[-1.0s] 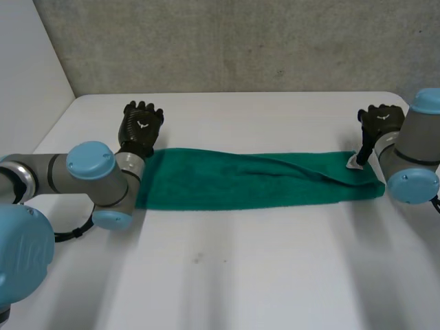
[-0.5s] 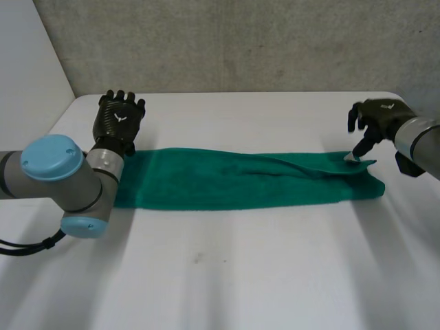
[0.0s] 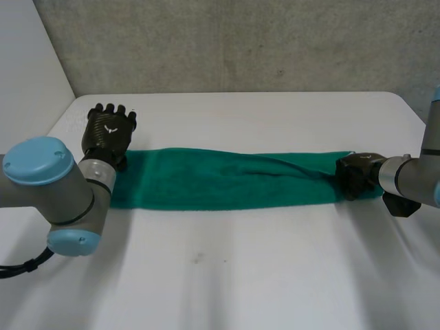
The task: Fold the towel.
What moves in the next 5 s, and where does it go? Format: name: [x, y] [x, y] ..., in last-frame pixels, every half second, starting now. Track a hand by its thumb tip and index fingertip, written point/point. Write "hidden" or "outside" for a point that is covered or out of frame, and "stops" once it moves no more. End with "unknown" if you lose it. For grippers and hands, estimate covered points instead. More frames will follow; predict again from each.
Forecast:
green towel: [242, 179] [245, 178] [250, 181] [255, 184] [250, 189] [242, 192] [243, 192] [243, 192] [243, 192] [242, 192] [237, 192]
left robot hand: [122, 168]/[133, 114] [122, 174]/[130, 118] [119, 175]/[126, 116] [116, 176]/[122, 114] [144, 174]/[155, 109] [194, 191]/[210, 127] [222, 221]/[238, 163] [176, 186]/[180, 131] [199, 205]/[210, 146] [209, 219]/[222, 163] [157, 193]/[160, 144]
right robot hand: [349, 197]/[340, 175] [353, 190]/[344, 154] [314, 175]/[298, 141] [275, 159]/[252, 127] [276, 176]/[252, 135] [299, 210]/[278, 157] [311, 231]/[293, 178] [306, 230]/[291, 190] [309, 229]/[294, 191] stops

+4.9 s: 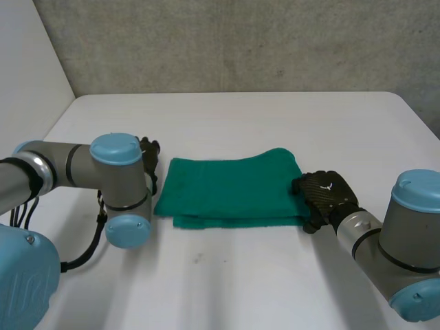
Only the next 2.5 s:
green towel: [237, 192] [238, 192] [246, 195] [211, 201] stops
left robot hand: [153, 192]/[156, 144] [170, 199]/[175, 142] [145, 209]/[151, 147] [146, 189]/[147, 124] [150, 163]/[148, 95] [153, 143]/[148, 72]
right robot hand: [309, 230]/[294, 191] [310, 221]/[298, 195] [318, 189]/[302, 155] [204, 221]/[177, 164] [257, 168]/[244, 107] [298, 125]/[298, 61]

